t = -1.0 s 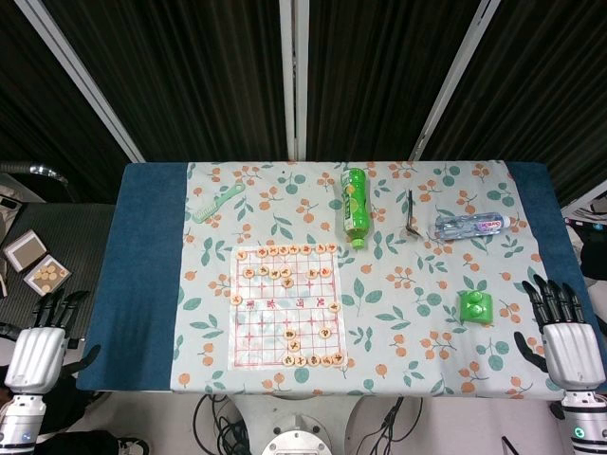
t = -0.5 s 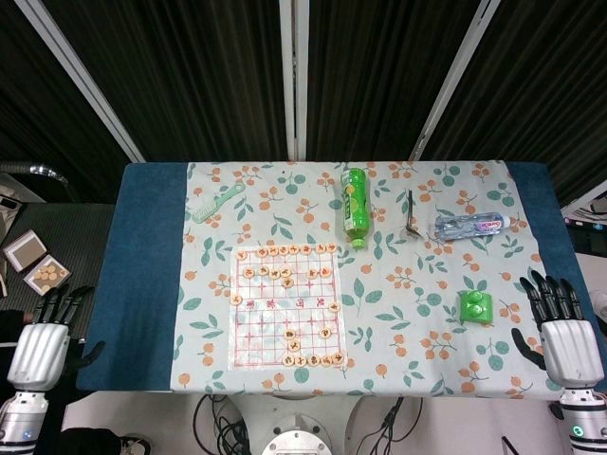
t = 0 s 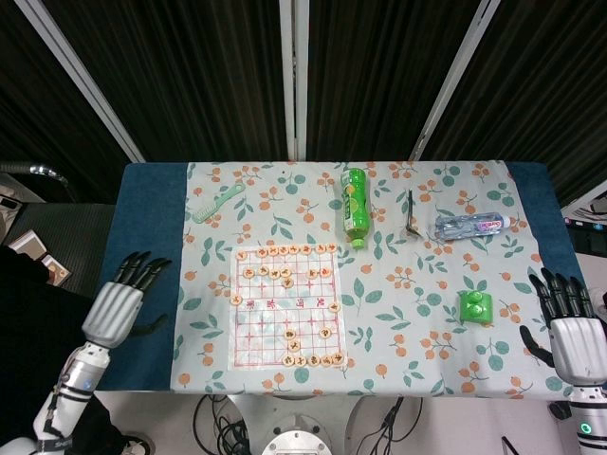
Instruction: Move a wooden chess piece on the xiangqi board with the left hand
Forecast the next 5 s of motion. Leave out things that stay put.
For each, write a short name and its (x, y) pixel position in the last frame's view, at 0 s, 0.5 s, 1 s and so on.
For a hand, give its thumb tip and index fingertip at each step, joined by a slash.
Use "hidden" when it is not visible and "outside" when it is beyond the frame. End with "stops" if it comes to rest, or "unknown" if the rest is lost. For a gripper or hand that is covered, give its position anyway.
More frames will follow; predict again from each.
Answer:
round wooden chess piece: (312, 274) (312, 274) (312, 274) (312, 274) (312, 274) (312, 274) (312, 274) (311, 274) (315, 270) (326, 271) (327, 273)
left hand: (166, 316)/(171, 261) (237, 298)/(253, 249) (280, 291)/(295, 249) (298, 290)/(309, 257) (305, 286)/(313, 261) (310, 284)/(315, 264) (310, 282)/(315, 267) (311, 280)/(314, 268) (314, 276)/(318, 264) (325, 278)/(329, 266) (326, 279)/(330, 268)
right hand: (523, 326)/(531, 275) (535, 327)/(547, 276) (543, 328)/(560, 276) (549, 329)/(566, 277) (552, 329)/(570, 276) stops

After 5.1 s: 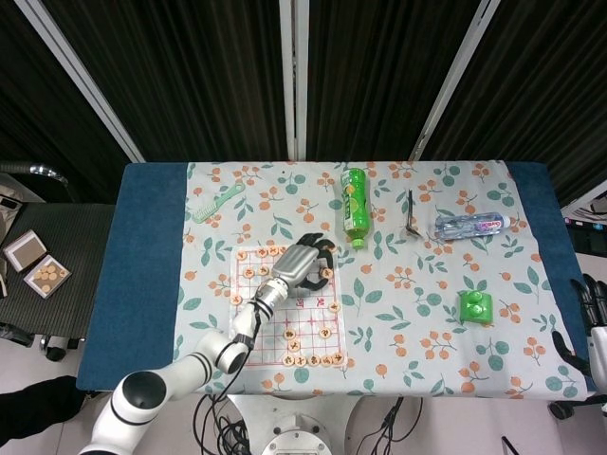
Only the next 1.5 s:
left hand: (326, 280)/(330, 268) (325, 279)/(329, 267) (324, 278)/(330, 265) (319, 270)/(329, 248)

